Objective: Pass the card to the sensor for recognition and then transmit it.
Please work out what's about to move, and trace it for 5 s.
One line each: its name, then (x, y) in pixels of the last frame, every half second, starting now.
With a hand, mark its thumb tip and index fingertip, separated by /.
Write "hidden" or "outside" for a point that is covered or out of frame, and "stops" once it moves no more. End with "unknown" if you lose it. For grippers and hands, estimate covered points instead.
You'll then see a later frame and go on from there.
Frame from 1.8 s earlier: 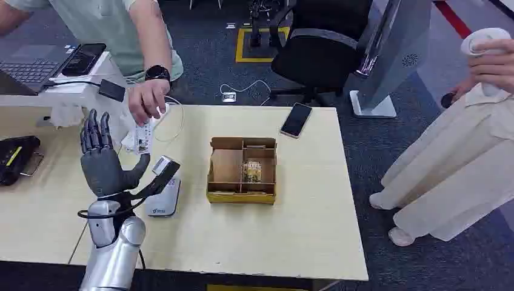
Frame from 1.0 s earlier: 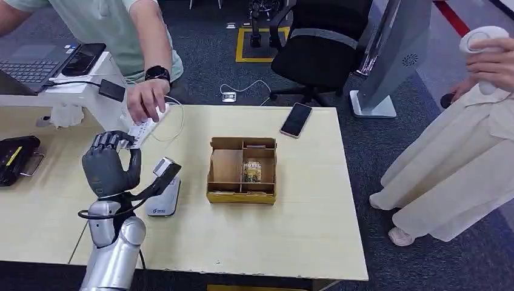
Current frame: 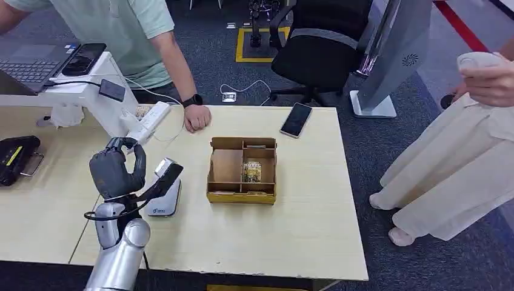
white ID card: (135, 140) (148, 159) (158, 177) (156, 184) (160, 183) (162, 176) (159, 161) (157, 145) (151, 123) (150, 118) (173, 119)
white VR controller: (480, 71) (476, 89) (471, 104) (463, 108) (457, 101) (461, 81) (462, 61) (463, 41) (457, 30) (465, 24) (481, 32)
five-fingered robot hand: (137, 146)/(134, 142) (144, 163)/(141, 158) (149, 178)/(147, 172) (149, 184)/(146, 178) (151, 185)/(148, 177) (153, 179)/(150, 170) (152, 167)/(149, 159) (152, 154)/(148, 149) (147, 138)/(142, 132) (149, 129)/(143, 124) (159, 133)/(135, 110)
human hand with watch on the left: (186, 126)/(192, 131) (186, 126)/(192, 131) (186, 126)/(192, 131) (186, 126)/(192, 131) (186, 126)/(192, 131) (183, 124)/(188, 130) (173, 120)/(179, 129) (164, 116)/(169, 127) (146, 107)/(158, 120) (156, 106)/(160, 113) (181, 110)/(185, 115)
human hand on the right: (479, 63)/(461, 71) (478, 79)/(458, 94) (475, 92)/(455, 114) (463, 95)/(447, 119) (458, 88)/(441, 110) (465, 66)/(444, 86) (465, 48)/(444, 63) (465, 29)/(445, 39) (460, 18)/(439, 27) (466, 11)/(446, 20) (483, 17)/(463, 24)

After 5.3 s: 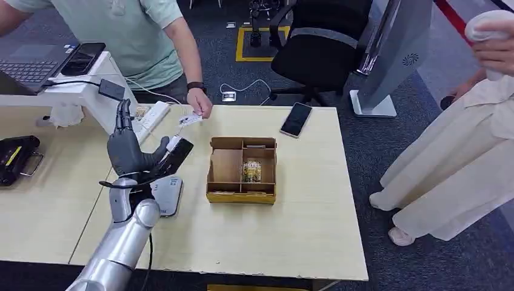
white VR controller: (491, 39) hidden hidden hidden hidden (504, 91) (502, 89) (499, 85) (503, 85) (507, 85) (507, 78)
five-fingered robot hand: (166, 138)/(128, 100) (160, 147)/(119, 109) (153, 155)/(110, 118) (147, 164)/(104, 128) (145, 177)/(108, 140) (156, 193)/(130, 153) (172, 202)/(157, 161) (187, 206)/(180, 163) (196, 212)/(193, 168) (197, 217)/(195, 172) (200, 222)/(198, 176)
human hand with watch on the left: (198, 113)/(203, 117) (198, 115)/(204, 119) (199, 118)/(205, 121) (200, 120)/(206, 123) (185, 105)/(191, 110) (151, 94)/(155, 100) (136, 96)/(139, 103) (136, 102)/(140, 109) (136, 102)/(141, 108) (142, 98)/(148, 102) (152, 99)/(161, 103)
human hand on the right: (494, 22)/(475, 27) outside outside outside outside (507, 79)/(492, 86) (505, 79)/(491, 87) (502, 79)/(488, 89) (505, 78)/(491, 88) (507, 76)/(494, 84) (506, 71)/(495, 78)

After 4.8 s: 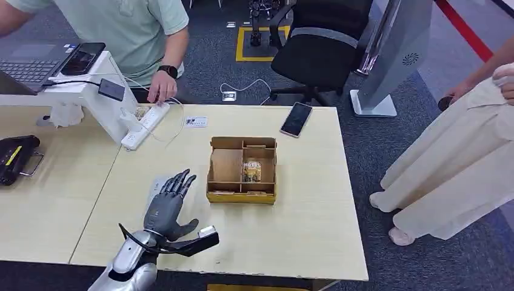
white VR controller: (508, 81) (505, 74) (497, 71) (487, 71) (481, 69) (481, 67) (479, 73) (477, 71) (479, 55) (475, 32) (479, 10)
five-fingered robot hand: (197, 221)/(195, 176) (205, 222)/(203, 177) (214, 220)/(213, 175) (224, 216)/(224, 171) (229, 212)/(231, 168) (227, 209)/(229, 169) (226, 203)/(228, 184) (227, 199)/(230, 192) (230, 195)/(232, 188) (230, 188)/(231, 182) (228, 187)/(230, 180)
human hand with watch on the left: (150, 100)/(159, 103) (156, 98)/(165, 103) (174, 102)/(183, 107) (201, 110)/(211, 115) (217, 116)/(227, 120) (216, 118)/(226, 121) (215, 118)/(226, 121) (211, 113)/(223, 119) (204, 106)/(214, 118) (199, 105)/(207, 118) (205, 107)/(212, 117)
human hand on the right: (508, 77)/(498, 85) (504, 61)/(490, 68) (496, 55)/(479, 62) (485, 55)/(467, 62) (479, 53)/(461, 60) (480, 50)/(462, 57) (477, 57)/(460, 64) (476, 55)/(460, 62) (481, 39)/(464, 45) (479, 12)/(461, 19) (475, 1)/(461, 6)

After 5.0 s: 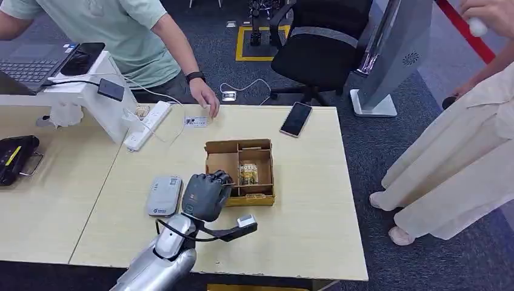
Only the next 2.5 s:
hotel key card: (226, 184) (202, 132) (190, 102) (186, 88) (184, 82) (187, 88)
white VR controller: (479, 10) (479, 4) (468, 3) (451, 5) (444, 7) (454, 12)
five-fingered robot hand: (228, 187)/(230, 180) (205, 136)/(204, 128) (192, 106)/(189, 98) (186, 92)/(183, 84) (190, 90)/(179, 71) (206, 109)/(176, 60)
human hand with watch on the left: (205, 107)/(212, 117) (189, 94)/(202, 110) (184, 86)/(195, 101) (186, 80)/(192, 91) (189, 79)/(190, 86) (193, 84)/(190, 92)
human hand on the right: (475, 1)/(461, 6) outside outside outside (446, 0)/(432, 2) (454, 0)/(438, 2)

